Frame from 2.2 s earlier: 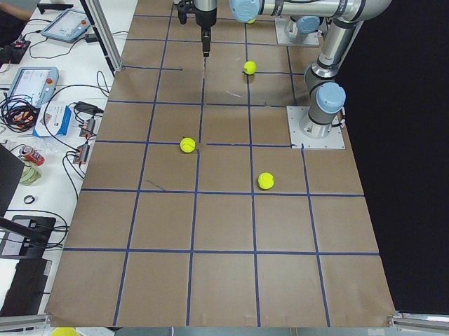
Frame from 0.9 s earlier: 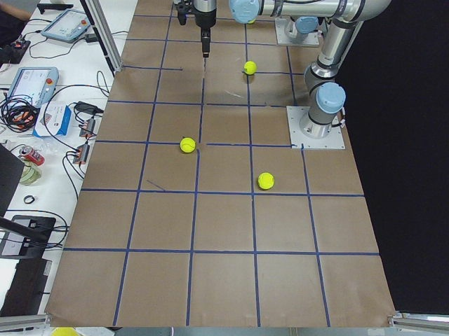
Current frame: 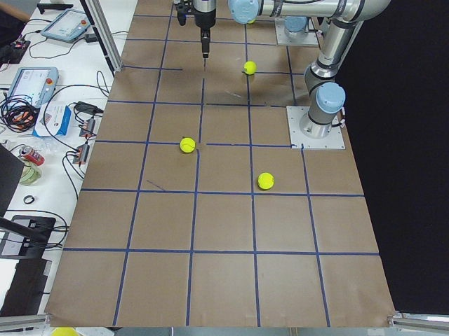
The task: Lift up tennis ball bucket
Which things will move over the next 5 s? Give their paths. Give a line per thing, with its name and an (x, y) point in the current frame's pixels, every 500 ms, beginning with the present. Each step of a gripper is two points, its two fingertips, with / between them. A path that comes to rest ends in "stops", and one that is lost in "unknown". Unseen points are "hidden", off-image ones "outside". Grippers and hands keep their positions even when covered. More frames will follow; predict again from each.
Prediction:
white tennis ball can: hidden hidden hidden hidden hidden hidden hidden hidden hidden (179, 40) (182, 53)
robot's right gripper: outside outside outside outside (191, 0)/outside outside outside outside (182, 21)/(171, 18) (187, 40)/(174, 38) (191, 59)/(178, 57)

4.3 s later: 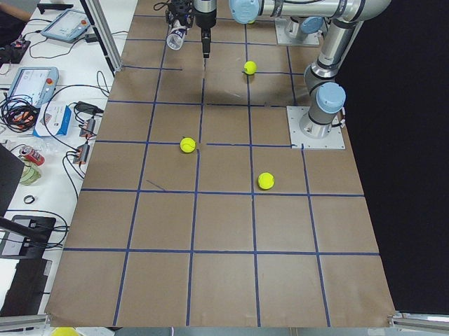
white tennis ball can: (177, 34) (180, 47) (183, 60) (186, 73) (187, 73) (187, 74) (187, 74) (187, 74) hidden hidden hidden
robot's left gripper: (206, 58)/(206, 42) (207, 58)/(206, 42) (207, 58)/(206, 42) (206, 58)/(206, 42) (206, 58)/(206, 42) (207, 58)/(206, 42) (206, 59)/(206, 44) (206, 64)/(206, 48) (196, 78)/(195, 61) (187, 86)/(186, 69) (188, 83)/(186, 65)
robot's right gripper: (185, 34)/(173, 32) (188, 51)/(175, 49) (194, 64)/(181, 62) (196, 64)/(180, 61) (183, 24)/(168, 16) outside outside outside outside outside outside

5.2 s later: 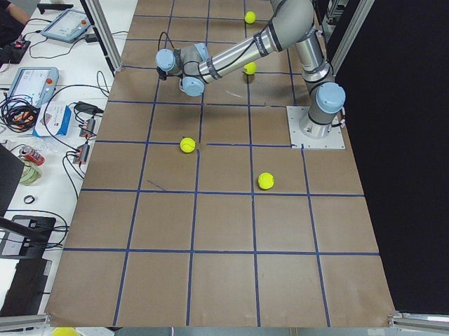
white tennis ball can: hidden hidden hidden hidden hidden hidden (176, 55) (174, 63) (173, 65) stops
robot's left gripper: (189, 83)/(187, 65) (192, 86)/(189, 69) (190, 81)/(188, 69) (188, 66)/(187, 65) (186, 48)/(186, 47) (183, 42)/(183, 41) (180, 43)/(180, 42) (177, 50)/(178, 49) (177, 55)/(177, 55) (177, 54)/(180, 51) (177, 38)/(186, 29)

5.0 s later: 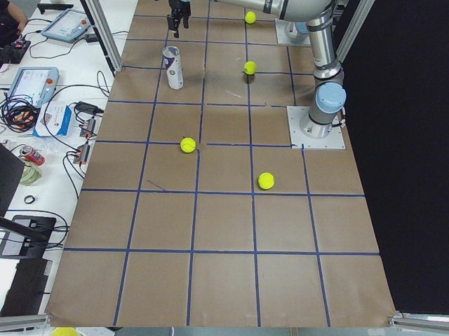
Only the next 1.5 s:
robot's left gripper: (178, 38)/(186, 29) (201, 48)/(204, 36) (208, 60)/(209, 46) (214, 57)/(214, 42)

